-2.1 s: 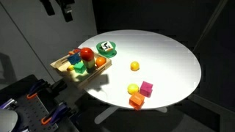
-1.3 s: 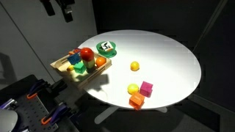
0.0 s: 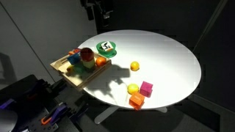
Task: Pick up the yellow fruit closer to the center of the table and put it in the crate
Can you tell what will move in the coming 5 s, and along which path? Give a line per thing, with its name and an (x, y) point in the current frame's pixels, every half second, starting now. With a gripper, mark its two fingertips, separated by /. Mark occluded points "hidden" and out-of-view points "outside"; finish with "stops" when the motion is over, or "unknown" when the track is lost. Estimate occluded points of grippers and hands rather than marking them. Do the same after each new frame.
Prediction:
gripper: (105, 26)/(92, 21) (119, 34)/(107, 28) (128, 38)/(115, 32) (130, 37)/(117, 31) (130, 40)/(117, 34) (136, 45)/(124, 39) (139, 52)/(127, 45) (141, 57)/(129, 51) (142, 62)/(131, 56) (142, 62)/(131, 57) (142, 64)/(132, 59)

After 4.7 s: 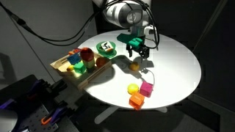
round yellow-orange fruit: (135, 66) (135, 66) (135, 67) (137, 67) (138, 66) (138, 64) (131, 58) (123, 52) (116, 47) (107, 46) (105, 45)
gripper: (142, 63)/(131, 57) (142, 66)/(132, 60) (142, 68)/(131, 63) (141, 68)/(134, 65) (143, 67)/(136, 64) (143, 65)/(135, 62) (138, 60)/(129, 57) (130, 52)/(121, 50) (120, 49)/(111, 47) (111, 48)/(103, 45) (109, 47)/(103, 43)

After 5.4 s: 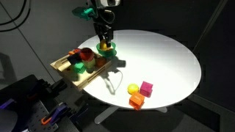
round yellow-orange fruit: (105, 45) (105, 45) (105, 45) (104, 44) (104, 43) (96, 37) (84, 36) (77, 38) (74, 43) (81, 49) (87, 55)
gripper: (108, 47)/(103, 44) (108, 47)/(103, 44) (108, 47)/(103, 44) (108, 47)/(103, 44) (107, 46)/(102, 42) (100, 38)/(93, 36) (88, 36)/(81, 34) (80, 39)/(73, 38) (79, 43)/(71, 42) (80, 46)/(73, 45) (81, 47)/(71, 46)

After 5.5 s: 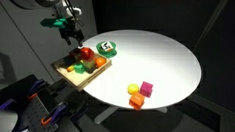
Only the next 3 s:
gripper: (81, 47)/(71, 45) (79, 41)/(68, 40) (76, 39)/(65, 36) (77, 39)/(67, 35) (74, 34)/(64, 29) (73, 24)/(62, 20) (72, 21)/(62, 18)

